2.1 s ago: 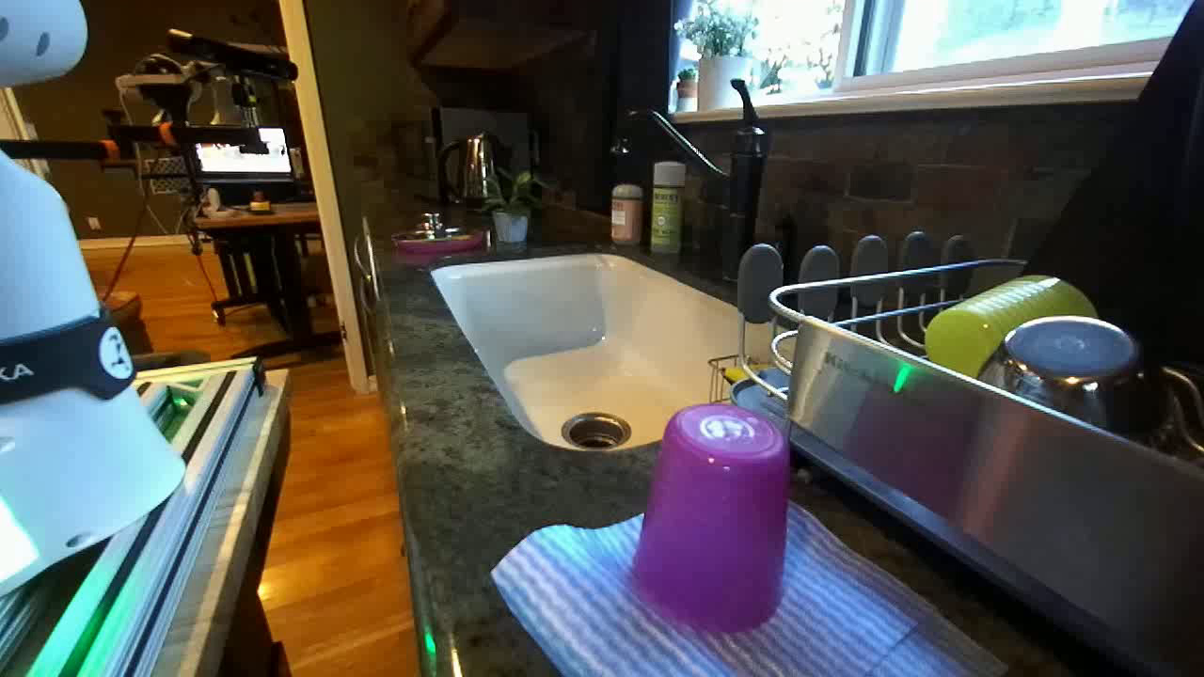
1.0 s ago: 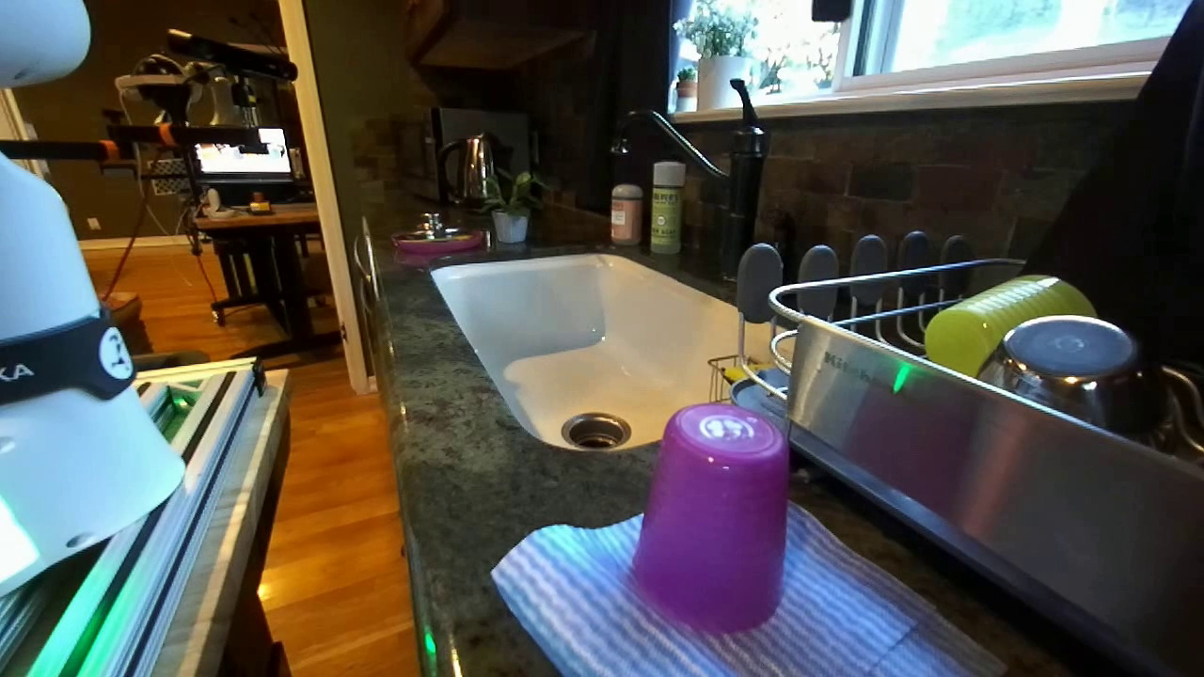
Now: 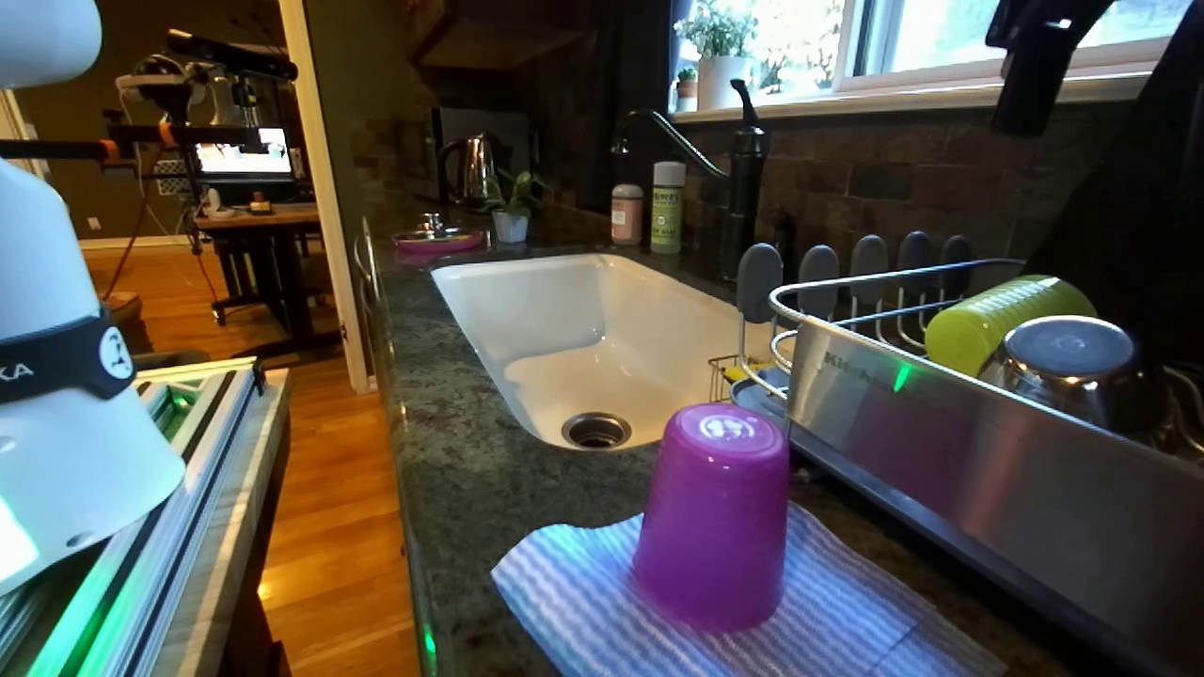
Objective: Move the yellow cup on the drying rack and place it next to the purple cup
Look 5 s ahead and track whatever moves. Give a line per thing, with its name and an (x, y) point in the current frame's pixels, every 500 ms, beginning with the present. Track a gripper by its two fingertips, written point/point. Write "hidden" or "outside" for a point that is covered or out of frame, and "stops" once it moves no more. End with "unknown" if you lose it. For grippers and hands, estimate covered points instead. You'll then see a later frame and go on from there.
yellow plastic cup: (1010, 329) (1010, 329) (1010, 329) (1010, 329) (1010, 329) (1010, 329) (1010, 329) (1010, 329) (1000, 327) (980, 322) (980, 320)
small steel bowl: (1070, 382) (1070, 382) (1070, 382) (1070, 382) (1070, 382) (1070, 382) (1070, 382) (1070, 382) (1070, 382) (1059, 378) (1023, 359)
black robot gripper: (1016, 132)/(1157, 143) (1005, 194)/(1144, 203) (959, 137)/(1121, 173) (958, 145)/(1115, 195) (959, 150)/(1110, 218) (988, 210)/(1127, 279) (1034, 281)/(1167, 344) (1064, 328)/(1193, 393) (1053, 327)/(1181, 398) (1020, 322)/(1152, 399) (968, 301)/(1101, 386)

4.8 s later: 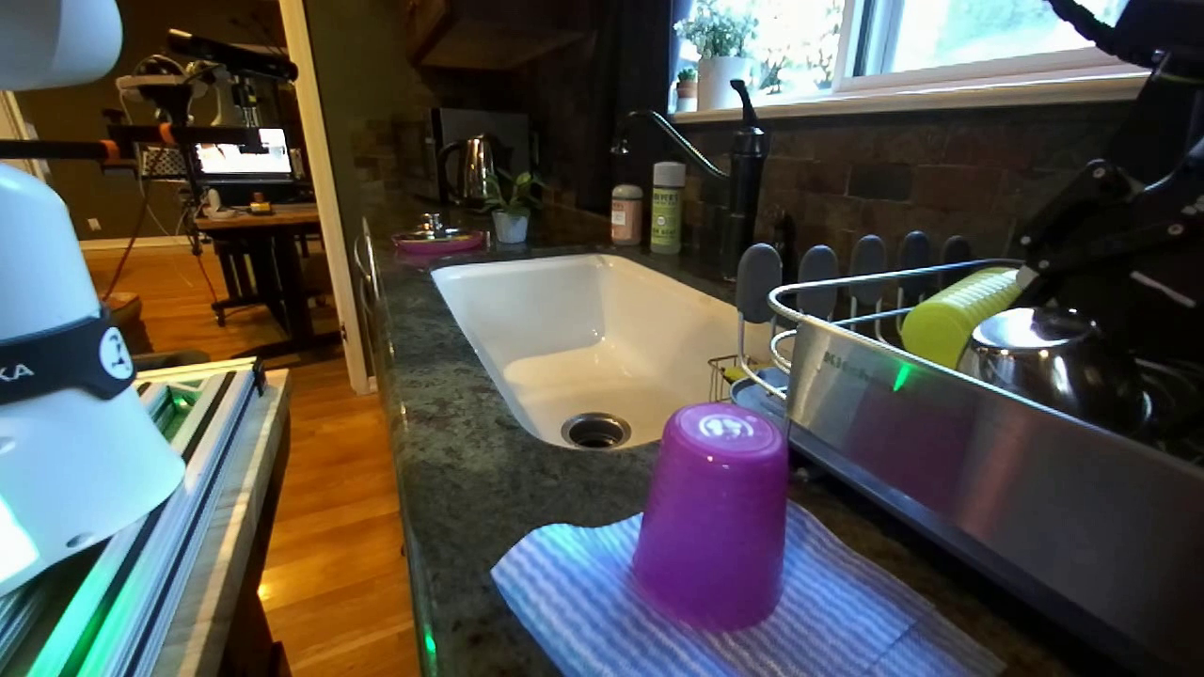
yellow plastic cup: (973, 320) (990, 321) (1003, 327) (1010, 331) (1012, 331) (1012, 331) (1009, 330) (982, 319) (974, 313) (1011, 285) (1137, 209)
small steel bowl: (1046, 372) (989, 339) (877, 359) stops
black robot gripper: (999, 316)/(1134, 395) (921, 279)/(1052, 374) (867, 194)/(931, 265) (922, 190)/(1039, 274) (950, 180)/(1091, 252) (925, 200)/(1053, 271) (949, 256)/(1078, 306) (909, 245)/(1021, 271) (933, 246)/(989, 261) (997, 217)/(1011, 226) (1132, 131)/(1137, 139)

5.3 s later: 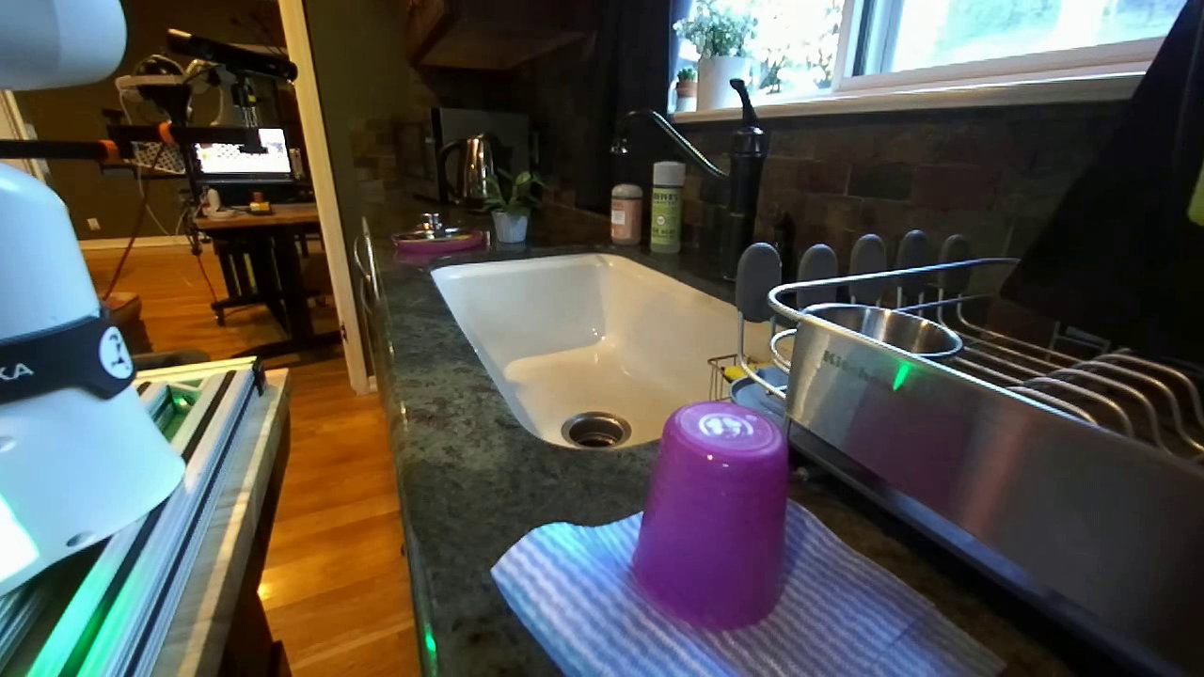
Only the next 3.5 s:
yellow plastic cup: (1202, 169) (1097, 85) (910, 95) (760, 191) (617, 299) (629, 324) (660, 397) (668, 416)
black robot gripper: (1202, 85)/(1202, 92) (1074, 5)/(1089, 6) (894, 0)/(912, 0) (735, 100)/(754, 99) (579, 214)/(598, 213) (593, 246)/(608, 244) (630, 329)/(643, 323) (649, 359)/(661, 352)

